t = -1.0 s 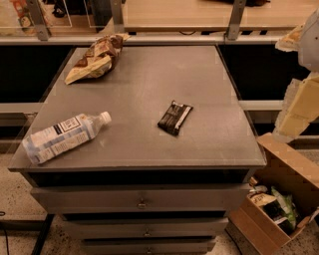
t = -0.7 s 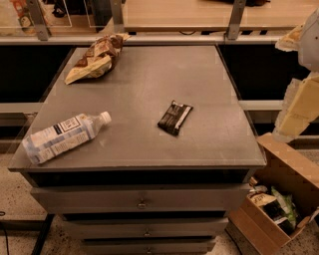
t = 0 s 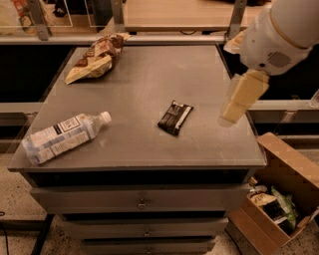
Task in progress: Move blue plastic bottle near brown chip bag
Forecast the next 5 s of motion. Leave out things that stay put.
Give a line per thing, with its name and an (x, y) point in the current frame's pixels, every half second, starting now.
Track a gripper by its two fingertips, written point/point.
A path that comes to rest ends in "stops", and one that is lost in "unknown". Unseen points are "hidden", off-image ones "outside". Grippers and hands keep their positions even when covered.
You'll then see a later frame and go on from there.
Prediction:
clear plastic bottle with blue label: (65, 138) (65, 138) (65, 138) (65, 138) (65, 138) (65, 138) (65, 138) (65, 138) (65, 138) (61, 134) (55, 127)
robot gripper with yellow fingers: (223, 124)/(225, 48) (183, 121)/(182, 53) (149, 125)/(147, 66) (146, 128)/(146, 67) (133, 139)/(139, 77) (115, 148)/(126, 87) (102, 148)/(114, 88) (94, 149)/(107, 91) (91, 150)/(104, 98) (87, 140)/(95, 111) (86, 133)/(90, 116)

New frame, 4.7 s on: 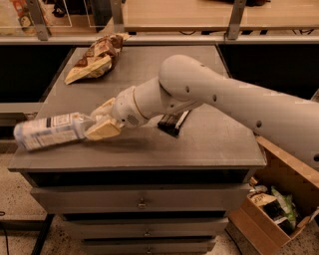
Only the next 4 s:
clear plastic bottle with blue label: (56, 130) (54, 126) (56, 119) (59, 112) (62, 105) (71, 93) (79, 84) (83, 83) (81, 93)
robot gripper with yellow fingers: (87, 135)/(91, 115) (86, 132)/(89, 117) (87, 125)/(90, 112) (89, 118)/(92, 106) (91, 111)/(94, 99) (98, 98)/(101, 87) (104, 90)/(107, 80) (106, 91)/(113, 71) (102, 105)/(122, 57)

